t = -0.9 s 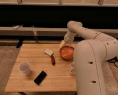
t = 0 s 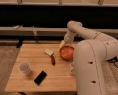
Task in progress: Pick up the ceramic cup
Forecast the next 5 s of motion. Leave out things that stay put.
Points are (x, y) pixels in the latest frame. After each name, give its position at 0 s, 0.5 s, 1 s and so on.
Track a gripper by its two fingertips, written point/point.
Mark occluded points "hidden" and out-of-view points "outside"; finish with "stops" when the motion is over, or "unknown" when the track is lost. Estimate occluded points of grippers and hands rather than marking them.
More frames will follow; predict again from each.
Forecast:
robot's right gripper: (59, 48)/(68, 46) (59, 48)/(68, 46) (59, 48)/(68, 46) (51, 52)/(60, 47) (40, 58)/(48, 50) (35, 63)/(41, 52) (34, 64)/(40, 53) (34, 64)/(39, 53) (28, 65)/(34, 54) (25, 66)/(30, 55) (23, 68)/(28, 57)

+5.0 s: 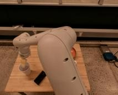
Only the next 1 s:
robot's right gripper: (23, 68)/(28, 57) (22, 69)/(27, 59) (25, 65)/(26, 62)

